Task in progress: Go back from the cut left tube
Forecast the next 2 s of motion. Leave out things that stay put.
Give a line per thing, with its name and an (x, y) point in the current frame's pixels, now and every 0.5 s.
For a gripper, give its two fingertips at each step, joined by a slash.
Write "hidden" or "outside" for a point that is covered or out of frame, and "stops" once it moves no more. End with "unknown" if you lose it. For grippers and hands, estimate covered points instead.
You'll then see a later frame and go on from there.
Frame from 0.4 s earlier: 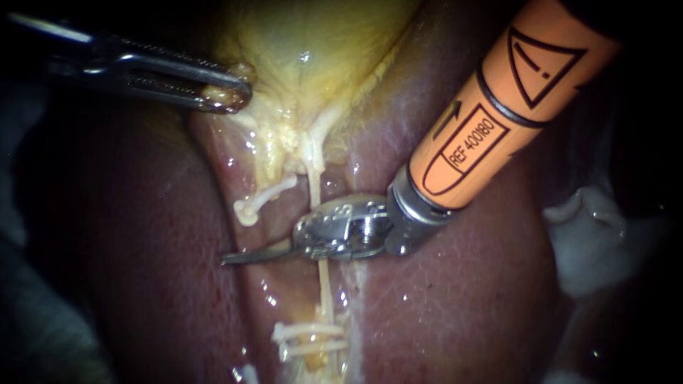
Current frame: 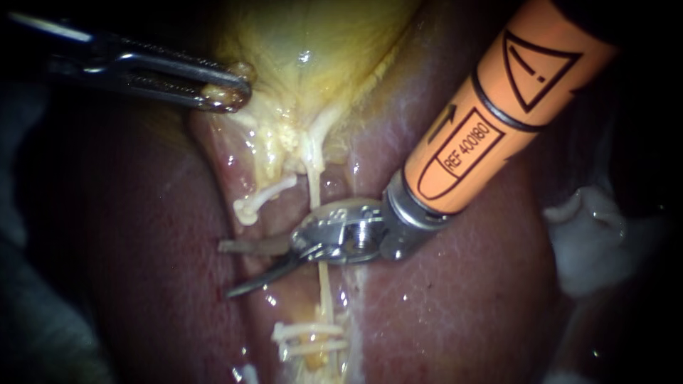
yellow-green gallbladder: (309, 62) (309, 62) (309, 62) (309, 62) (320, 73)
left gripper: (251, 89)/(241, 103) (251, 87)/(241, 103) (250, 87)/(240, 103) (250, 87)/(240, 103) (281, 110)/(271, 126)
right gripper: (219, 245)/(225, 295) (234, 254)/(242, 310) (349, 213)/(349, 279) (434, 173)/(438, 240) (436, 175)/(439, 243)

